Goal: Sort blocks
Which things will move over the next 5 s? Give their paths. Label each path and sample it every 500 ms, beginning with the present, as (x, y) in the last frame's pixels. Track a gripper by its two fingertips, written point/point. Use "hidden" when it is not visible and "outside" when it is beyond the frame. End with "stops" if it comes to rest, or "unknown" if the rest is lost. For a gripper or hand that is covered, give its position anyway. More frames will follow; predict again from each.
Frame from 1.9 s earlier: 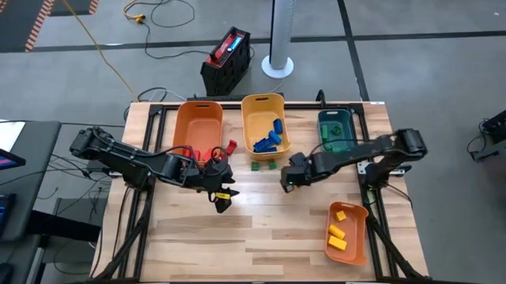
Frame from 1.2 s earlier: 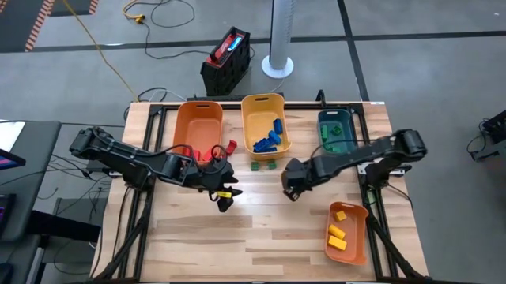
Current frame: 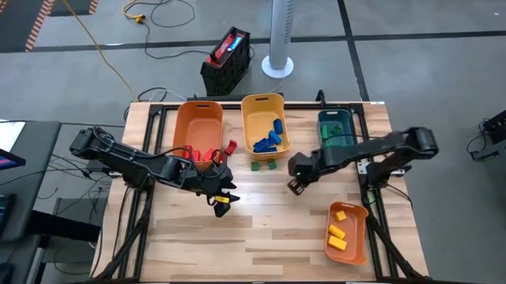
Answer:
yellow cylinder block: hidden (325, 207) (330, 212) (336, 217) (342, 222) stops
robot's left gripper: (237, 189)/(240, 199) (237, 186)/(241, 196) (242, 176)/(247, 185) (242, 180)/(244, 190) (236, 179)/(237, 190) (218, 184)/(220, 194) (227, 163)/(228, 174) (232, 147)/(233, 157) (231, 150)/(229, 159) stops
robot's right gripper: (298, 182)/(301, 179) (322, 210)/(324, 207) (347, 229)/(350, 225) (341, 227)/(348, 221) (329, 207)/(338, 201) (288, 178)/(296, 172) (276, 180)/(284, 174) (277, 184)/(285, 178) stops

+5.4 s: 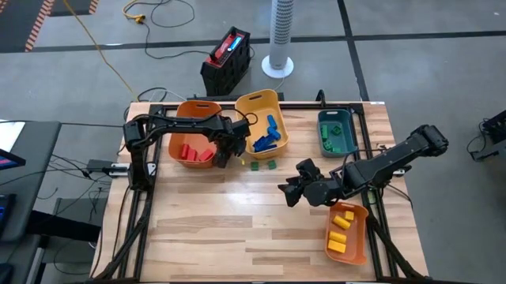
robot's left gripper: (229, 148)/(227, 155) (229, 149)/(227, 154) (228, 152)/(228, 154) (225, 154)/(225, 154) (228, 153)/(228, 153) (229, 156)/(229, 156) (232, 150)/(229, 158) (231, 155)/(228, 162) (225, 150)/(223, 158) (226, 137)/(226, 145) (230, 145)/(229, 153)

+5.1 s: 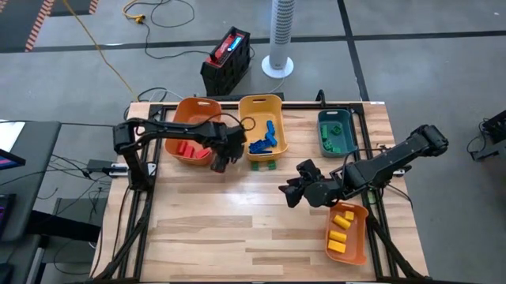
red block: hidden hidden (229, 165) (229, 165) (229, 166) hidden hidden hidden (226, 161) hidden (196, 142)
robot's left gripper: (230, 150)/(228, 157) (229, 151)/(227, 159) (226, 160)/(223, 168) (226, 162)/(224, 170) (227, 163)/(227, 170) (224, 173)/(225, 180) (227, 176)/(227, 178) (227, 174)/(228, 176) (224, 150)/(224, 152) (200, 135)/(201, 137) (194, 142)/(196, 143)

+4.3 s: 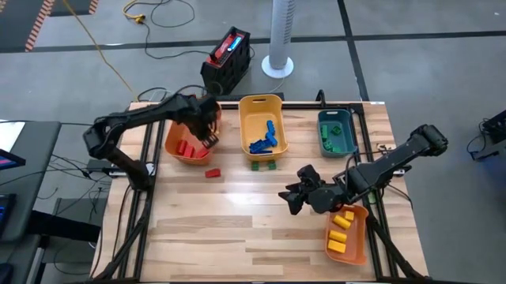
robot's left gripper: (206, 136)/(207, 137) (194, 142)/(195, 143) (193, 140)/(197, 143) (219, 144)/(221, 150) (222, 161)/(221, 169) (217, 167)/(217, 178) (217, 170)/(215, 180) (222, 176)/(220, 186) (225, 175)/(223, 185) (221, 175)/(220, 185) (222, 180)/(222, 182)

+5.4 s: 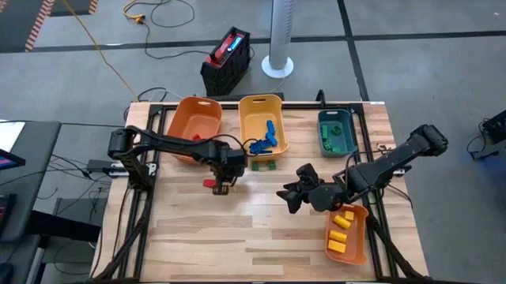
red block: (210, 183) (210, 183) (210, 185) hidden hidden hidden (210, 132) hidden (211, 133) stops
robot's left gripper: (227, 178)/(227, 179) (219, 176)/(217, 189) (213, 178)/(210, 192) (214, 181)/(212, 187) (230, 165)/(230, 171) (207, 126)/(211, 129) (193, 130)/(203, 138) (211, 133)/(219, 141) (243, 158)/(252, 168) (246, 161)/(259, 167) (249, 163)/(263, 167)
robot's right gripper: (276, 192)/(284, 186) (277, 193)/(284, 187) (277, 192)/(284, 186) (277, 192)/(284, 186) (277, 193)/(284, 186) (277, 191)/(284, 185) (277, 190)/(284, 184) (277, 189)/(284, 182) (277, 182)/(285, 176) stops

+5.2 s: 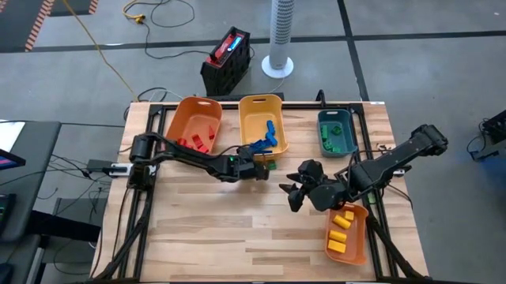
robot's left gripper: (251, 161)/(264, 165) (251, 163)/(264, 167) (250, 168)/(260, 173) (251, 163)/(261, 170) (260, 152)/(267, 163) (265, 146)/(270, 156) (264, 154)/(268, 163) (262, 163)/(262, 163) (258, 163)/(258, 164) (256, 163)/(256, 164) (254, 149)/(257, 160)
robot's right gripper: (279, 185)/(287, 176) (280, 186)/(287, 177) (280, 186)/(287, 177) (280, 186)/(287, 177) (286, 180)/(293, 171) (290, 169)/(298, 161) (289, 172)/(297, 165) stops

